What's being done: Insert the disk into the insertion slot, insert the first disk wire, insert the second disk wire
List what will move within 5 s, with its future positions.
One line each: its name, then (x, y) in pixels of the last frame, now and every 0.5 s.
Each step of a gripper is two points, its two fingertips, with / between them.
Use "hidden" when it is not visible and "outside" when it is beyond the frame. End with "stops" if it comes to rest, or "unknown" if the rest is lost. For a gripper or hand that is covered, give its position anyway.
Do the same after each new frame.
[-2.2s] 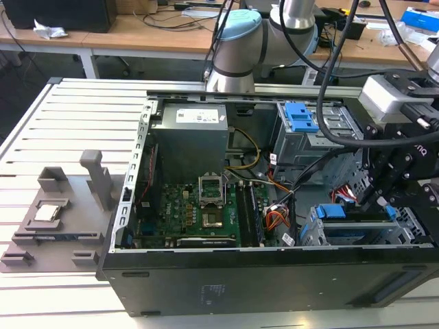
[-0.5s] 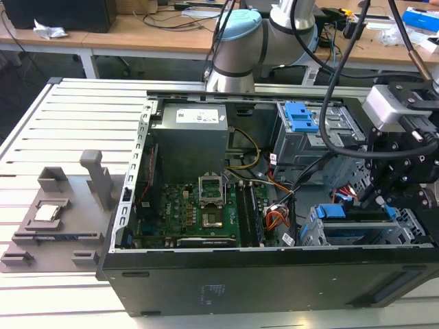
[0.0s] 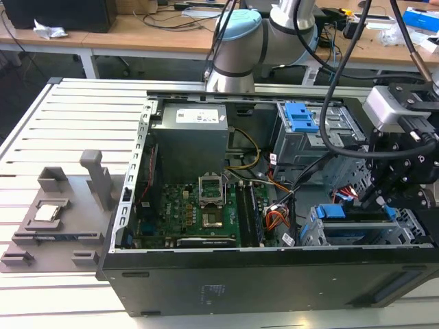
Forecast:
gripper: (370, 200)/(372, 204) (371, 200)/(373, 204) (373, 200)/(375, 204) (371, 202)/(373, 206) (369, 198)/(375, 210) (374, 192)/(380, 204) (377, 188)/(383, 199) (382, 190)/(382, 191) (383, 189)/(383, 189) stops

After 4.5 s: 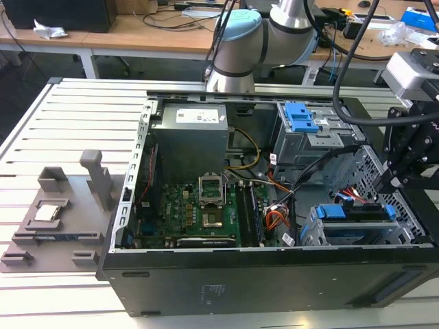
gripper: (385, 186)/(385, 187) (385, 186)/(385, 186) (385, 186)/(385, 186) (383, 182)/(388, 191) (376, 180)/(383, 192) (370, 180)/(376, 193) (363, 181)/(370, 193) (356, 182)/(362, 194) (351, 185)/(357, 197) (349, 189)/(357, 201) (346, 190)/(354, 201)

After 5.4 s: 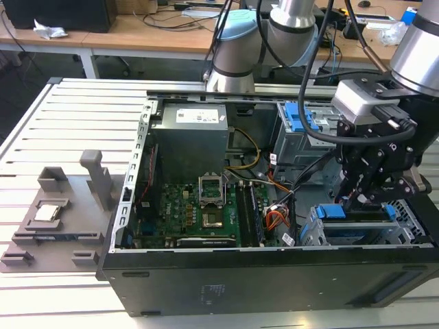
blue SATA cable with black plug: (344, 202) (344, 202) (343, 201) (342, 201) (342, 199) (343, 198) (345, 197) (348, 199) (352, 201) stops
gripper: (346, 194)/(355, 204) (344, 195)/(353, 205) (348, 199)/(350, 202) (348, 200)/(351, 203) (352, 196)/(355, 199) (350, 193)/(352, 196) (351, 194)/(353, 197) (355, 198)/(358, 201) (359, 199)/(361, 202) stops

